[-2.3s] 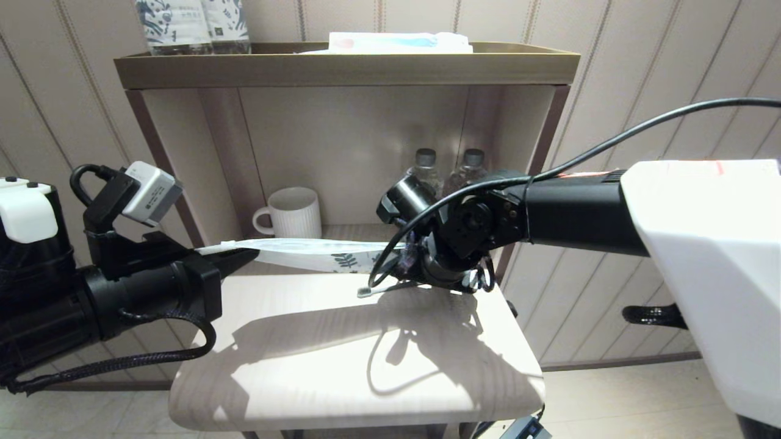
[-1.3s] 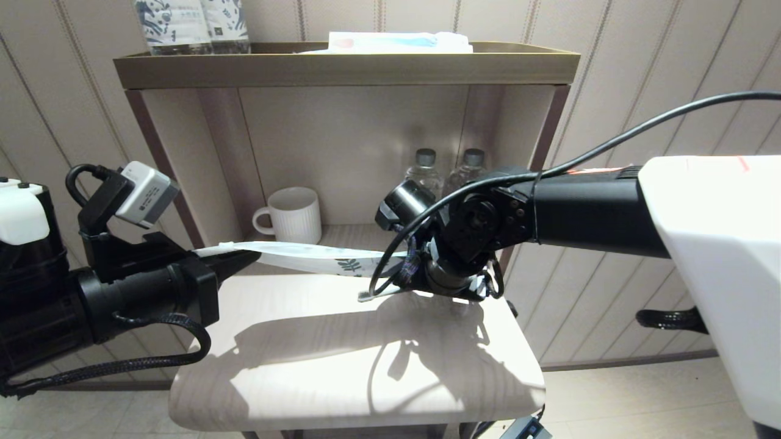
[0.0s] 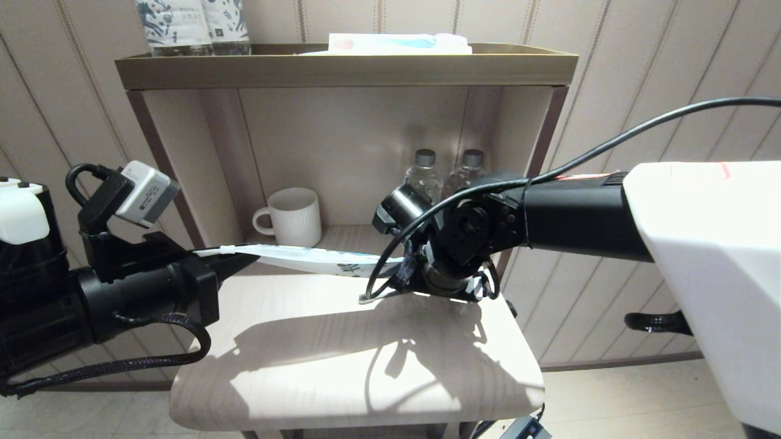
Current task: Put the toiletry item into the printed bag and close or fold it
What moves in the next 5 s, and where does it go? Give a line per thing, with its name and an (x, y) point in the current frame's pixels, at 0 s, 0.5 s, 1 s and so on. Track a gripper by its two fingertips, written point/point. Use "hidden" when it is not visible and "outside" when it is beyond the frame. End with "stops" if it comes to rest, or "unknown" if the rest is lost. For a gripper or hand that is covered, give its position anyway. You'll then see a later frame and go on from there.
white printed bag: (312, 261) (312, 260) (312, 260) (312, 259) (311, 256) (314, 272) (324, 286) (350, 281) (359, 271) (369, 262) (375, 262)
gray toothbrush: (415, 288) (422, 292) (428, 296) (431, 297) (438, 290) (453, 269) (463, 244) (450, 212) (426, 212) (402, 212) hidden
robot's left gripper: (260, 248)/(261, 249) (260, 248)/(261, 249) (260, 249)/(262, 249) (260, 249)/(262, 250) (262, 252)/(263, 252) (263, 254)/(264, 255) (271, 258)/(272, 258) (300, 255)/(301, 255) (310, 261)/(311, 261) (322, 261)/(323, 262) (330, 264)/(331, 265)
robot's right gripper: (404, 287)/(465, 297) (404, 287)/(466, 297) (417, 291)/(447, 295) (430, 292)/(433, 293) (433, 279)/(436, 279) (450, 251)/(454, 252) (460, 233)/(464, 234) (441, 196)/(445, 196) (418, 194)/(422, 194) (399, 185)/(403, 185) (381, 184)/(385, 184)

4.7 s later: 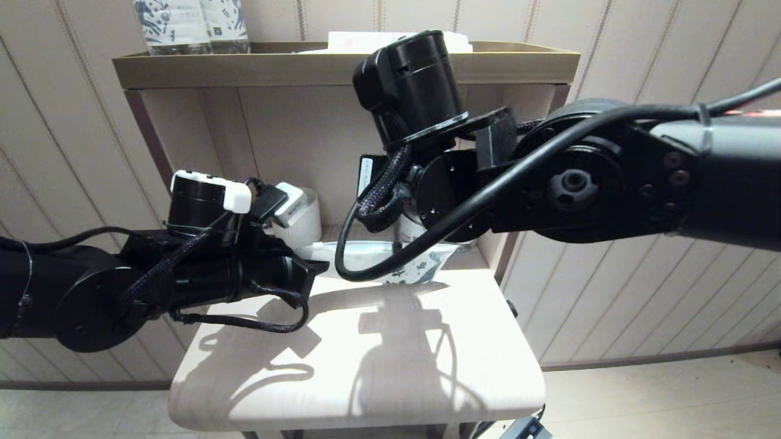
robot's left gripper: (328, 262)/(329, 263) (331, 264)/(332, 265) (330, 263)/(331, 264) (332, 263)/(333, 263) (332, 262)/(333, 263) (332, 262)/(333, 263) (333, 260)/(334, 260) (333, 253)/(334, 254) (333, 245)/(334, 246) (331, 237)/(332, 238) (331, 237)/(332, 237)
robot's right gripper: (390, 181)/(394, 181) (381, 184)/(384, 185) (378, 178)/(382, 178) (376, 166)/(380, 166) (372, 173)/(375, 173) (376, 185)/(379, 185) (385, 174)/(388, 174) (391, 172)/(395, 172) (396, 188)/(400, 187) (414, 183)/(417, 183) (409, 192)/(413, 191)

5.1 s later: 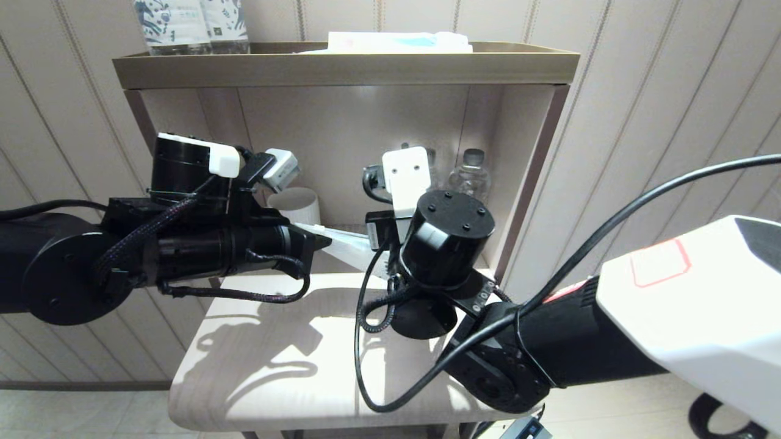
white printed bag: (376, 255) (375, 257) (374, 256) (375, 257) (376, 256) (378, 256) (380, 257) (384, 258) (389, 259) (391, 265) (393, 270)
gray toothbrush: (409, 199) (404, 209) (406, 211) hidden hidden hidden hidden (391, 237) (396, 237) (403, 230) (406, 228)
robot's left gripper: (331, 237)/(332, 237) (332, 235)/(333, 235) (331, 231)/(332, 231) (332, 233)/(333, 233) (335, 230)/(336, 231) (337, 231)/(338, 232) (339, 232)/(340, 232) (348, 228)/(350, 229) (357, 229)/(358, 230) (359, 241)/(360, 241) (356, 254)/(357, 255)
robot's right gripper: (405, 193)/(408, 192) (395, 203)/(399, 202) (398, 205)/(401, 204) (399, 219)/(402, 217) (394, 213)/(397, 211) (386, 217)/(389, 215) (383, 231)/(386, 229) (380, 237)/(383, 235) (387, 234)/(390, 232) (394, 228)/(398, 226) (398, 224)/(401, 222)

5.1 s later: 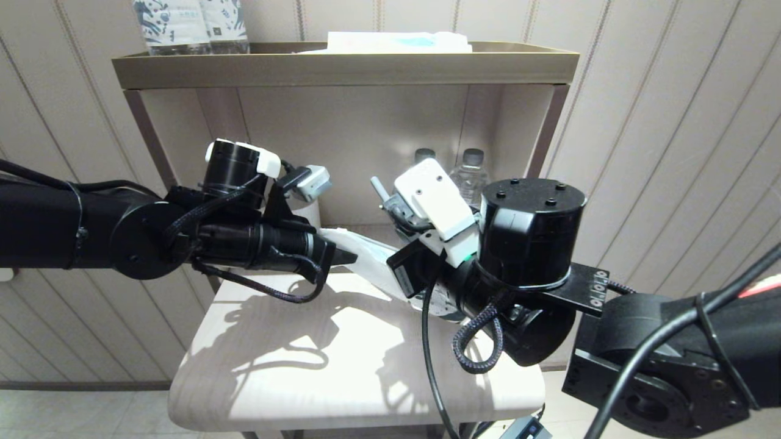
gray toothbrush: (406, 228) (398, 246) (411, 248) (412, 259) (415, 268) (417, 273) (417, 273) (417, 270) (411, 271) (402, 270) (396, 265)
robot's right gripper: (397, 225)/(401, 223) (387, 244)/(390, 241) (402, 249)/(404, 246) (406, 263)/(408, 260) (414, 281)/(416, 278) (417, 279)/(419, 276) (418, 283)/(420, 279) (415, 272)/(417, 268) (403, 273)/(405, 270) (397, 275)/(398, 271) (390, 268)/(392, 265)

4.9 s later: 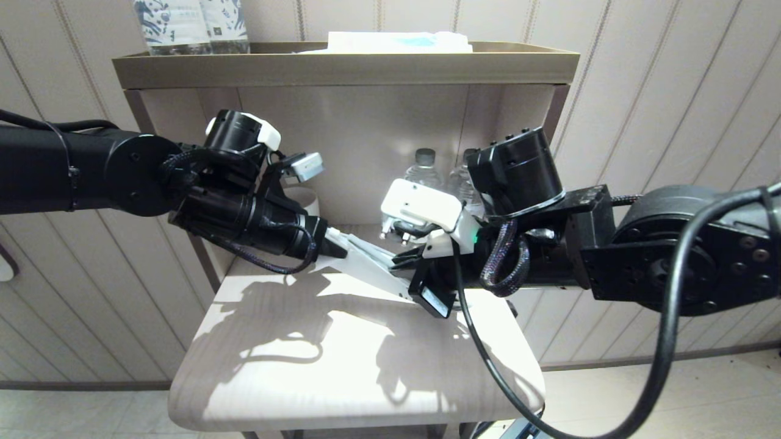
gray toothbrush: (395, 265) (398, 268) (403, 274) stops
robot's left gripper: (345, 252)/(346, 252) (348, 252)/(349, 252) (349, 253)/(350, 253) (350, 254)/(351, 254) (350, 254)/(351, 254) (349, 255)/(350, 255) (349, 255)/(350, 255) (350, 255)/(351, 255) (350, 256)/(351, 256) (353, 274)/(354, 275) (350, 257)/(351, 257)
robot's right gripper: (390, 269)/(392, 266) (391, 273)/(392, 270) (398, 279)/(400, 275) (401, 287)/(402, 283) stops

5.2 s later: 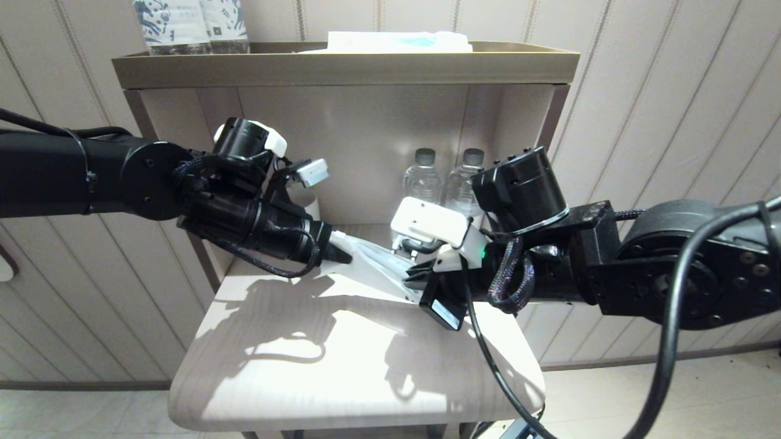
gray toothbrush: (398, 277) (398, 277) (399, 273) (400, 269) (400, 266) (403, 270) (405, 273) (408, 277) (415, 283) (415, 280) (415, 276)
robot's right gripper: (406, 281)/(407, 278) (408, 281)/(409, 278) (407, 283)/(408, 280) (398, 302)/(415, 264) (393, 308)/(419, 251) (396, 328)/(424, 257) (406, 319)/(441, 243) (436, 286)/(455, 262) (458, 265)/(460, 264) (462, 265)/(464, 264) (471, 261)/(473, 260)

